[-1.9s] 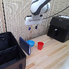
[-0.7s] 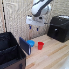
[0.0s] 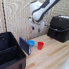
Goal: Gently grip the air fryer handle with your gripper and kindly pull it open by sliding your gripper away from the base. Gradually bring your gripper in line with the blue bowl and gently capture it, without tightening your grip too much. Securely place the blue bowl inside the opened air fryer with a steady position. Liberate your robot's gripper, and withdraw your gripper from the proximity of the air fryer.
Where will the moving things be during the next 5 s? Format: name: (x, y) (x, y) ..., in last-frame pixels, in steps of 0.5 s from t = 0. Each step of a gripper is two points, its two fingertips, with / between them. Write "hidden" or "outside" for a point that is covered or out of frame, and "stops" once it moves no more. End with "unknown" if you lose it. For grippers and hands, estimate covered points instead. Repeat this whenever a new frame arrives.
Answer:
black air fryer basket: (59, 32) (59, 32) (59, 32) (59, 32) (59, 32) (59, 32) (59, 32) (59, 32) (58, 32) (57, 33) (56, 34)
gripper: (39, 31)/(34, 30) (40, 32)/(36, 30) (43, 31)/(38, 30) (46, 32)/(41, 31) (49, 32)/(44, 31) (54, 33)/(49, 31) (57, 33)/(52, 31) (57, 34)/(53, 32) (57, 34)/(53, 32) (56, 34)/(54, 33) (53, 35)/(51, 34)

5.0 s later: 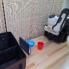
black air fryer basket: (56, 34) (53, 35) (52, 36) (52, 36) (51, 37) stops
gripper: (53, 35)/(51, 34) (49, 37)/(47, 35) (46, 38)/(44, 37) (46, 38)/(41, 36) (47, 35)/(41, 33) (47, 32)/(41, 31) (46, 29)/(40, 29) (44, 29)/(38, 30) (41, 31)/(35, 33) (39, 33)/(33, 35) (37, 38)/(32, 40)

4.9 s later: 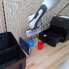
blue bowl: (31, 43) (31, 43) (31, 43) (31, 43) (29, 40) (29, 35) (33, 28) (37, 24) (41, 23) (46, 24) (49, 29)
gripper: (37, 37)/(32, 39) (37, 41)/(32, 43) (36, 43)/(32, 44) (35, 43)/(34, 44) (33, 40)/(33, 40) (33, 35)/(33, 35) (36, 28)/(36, 28) (41, 24)/(41, 24) (45, 23)/(45, 23) (50, 24)/(50, 24) (53, 29)/(53, 29)

